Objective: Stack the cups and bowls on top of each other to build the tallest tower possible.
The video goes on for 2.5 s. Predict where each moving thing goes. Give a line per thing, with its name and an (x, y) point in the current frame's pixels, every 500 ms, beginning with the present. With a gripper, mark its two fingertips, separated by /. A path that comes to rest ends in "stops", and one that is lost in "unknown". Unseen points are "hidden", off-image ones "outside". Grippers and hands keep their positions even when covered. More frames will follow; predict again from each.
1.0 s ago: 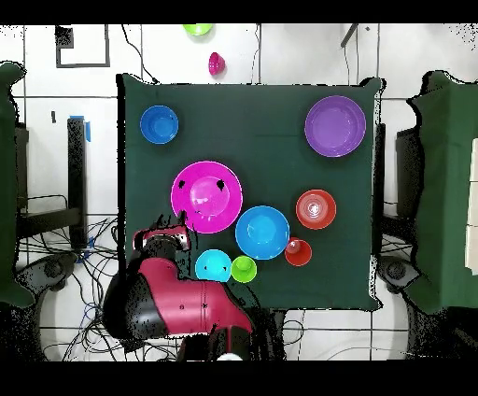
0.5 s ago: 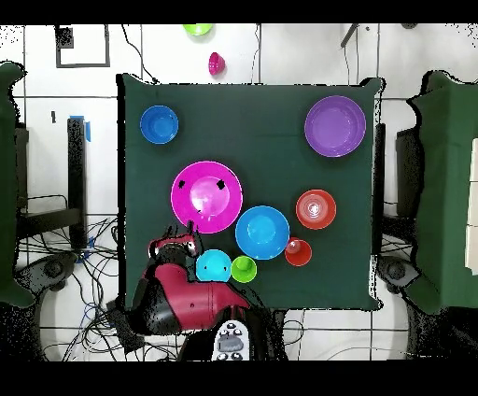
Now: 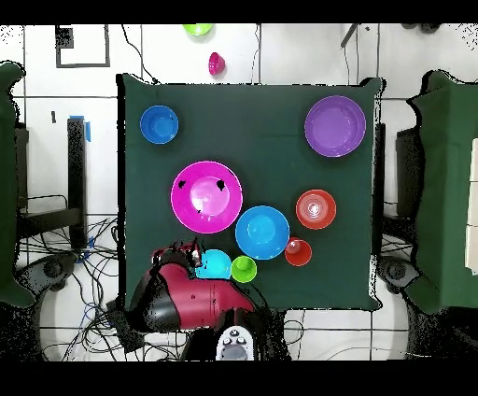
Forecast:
gripper: (179, 242)/(194, 239) (181, 239)/(197, 236) (196, 202)/(212, 199) (188, 202)/(202, 198) (164, 203)/(178, 198) (150, 204)/(164, 197)

